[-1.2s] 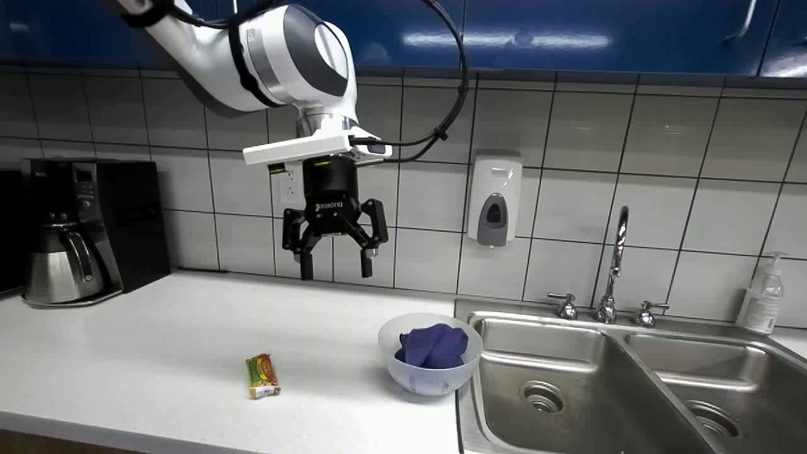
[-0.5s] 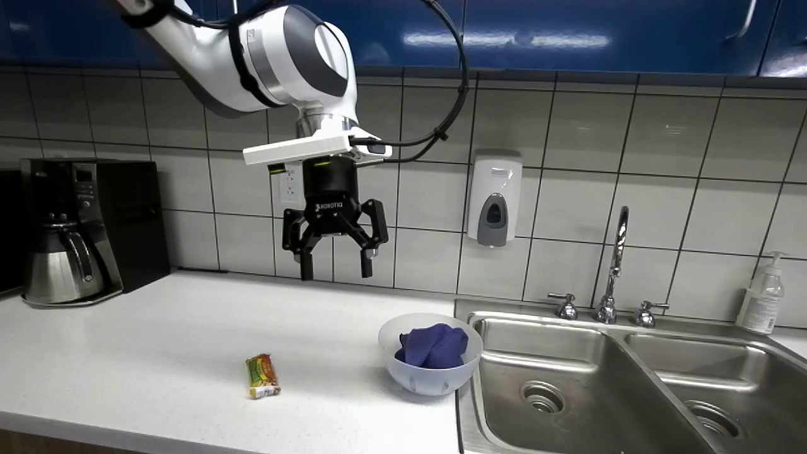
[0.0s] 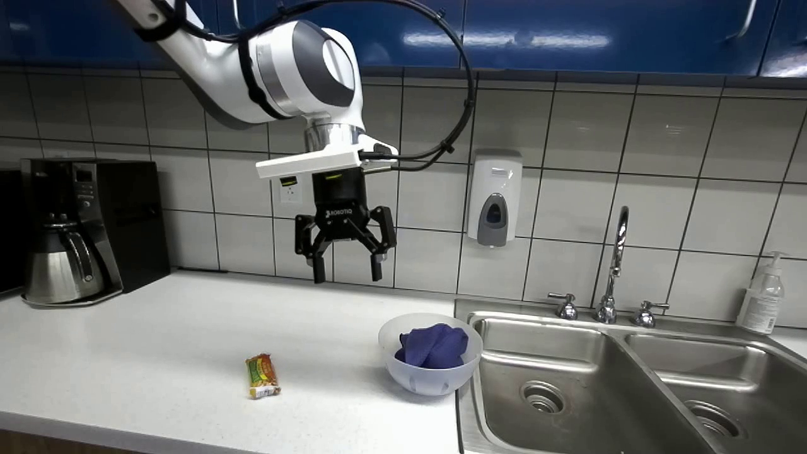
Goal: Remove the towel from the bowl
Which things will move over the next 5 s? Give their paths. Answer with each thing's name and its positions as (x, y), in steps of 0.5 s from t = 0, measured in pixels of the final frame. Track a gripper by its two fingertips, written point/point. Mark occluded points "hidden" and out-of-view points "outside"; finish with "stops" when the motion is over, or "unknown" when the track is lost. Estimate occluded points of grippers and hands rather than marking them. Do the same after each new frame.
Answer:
purple towel: (431, 347) (431, 347) (431, 347) (431, 347) (431, 347) (431, 349) (431, 352) (435, 355) (442, 352) (450, 324) (421, 302)
gripper: (377, 280)/(323, 284) (417, 289)/(367, 289) (453, 306)/(407, 301) (465, 328)/(423, 318) (464, 341)/(425, 328) (460, 358)/(422, 344) (456, 372)/(421, 359) (445, 373)/(432, 368) (448, 361)/(443, 359) (457, 308)/(452, 308) (427, 278)/(422, 278)

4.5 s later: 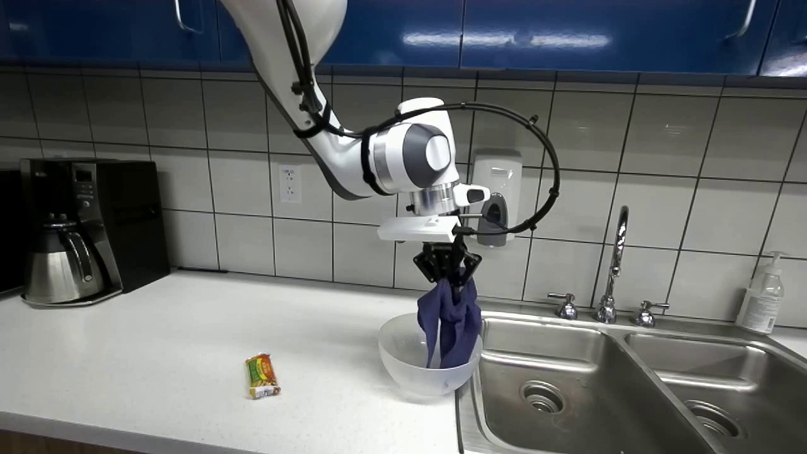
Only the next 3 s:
purple towel: (450, 322) (419, 301) (387, 282) (352, 288) (332, 314) (328, 338) (328, 338)
gripper: (456, 305)/(451, 305) (424, 277)/(420, 277) (384, 266)/(379, 266) (346, 264)/(341, 264) (331, 308)/(327, 307) (335, 340)/(327, 339) (349, 329)/(318, 327)

